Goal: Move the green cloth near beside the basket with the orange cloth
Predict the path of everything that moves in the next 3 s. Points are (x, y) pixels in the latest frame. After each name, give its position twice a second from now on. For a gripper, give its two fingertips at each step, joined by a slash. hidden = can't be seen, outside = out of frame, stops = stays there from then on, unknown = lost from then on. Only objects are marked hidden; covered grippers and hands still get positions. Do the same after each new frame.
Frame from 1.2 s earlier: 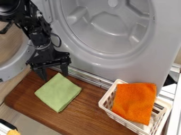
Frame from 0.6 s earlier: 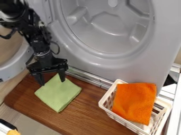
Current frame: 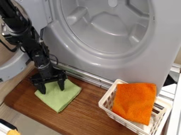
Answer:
green cloth: (58, 92) (58, 92) (64, 96) (76, 101) (84, 105) (85, 106) (85, 106)
black robot gripper: (44, 94)/(62, 90) (45, 96)/(62, 93) (51, 99)/(68, 96) (63, 104)/(81, 102) (71, 106)/(89, 105) (74, 100)/(93, 100) (70, 94)/(92, 93)

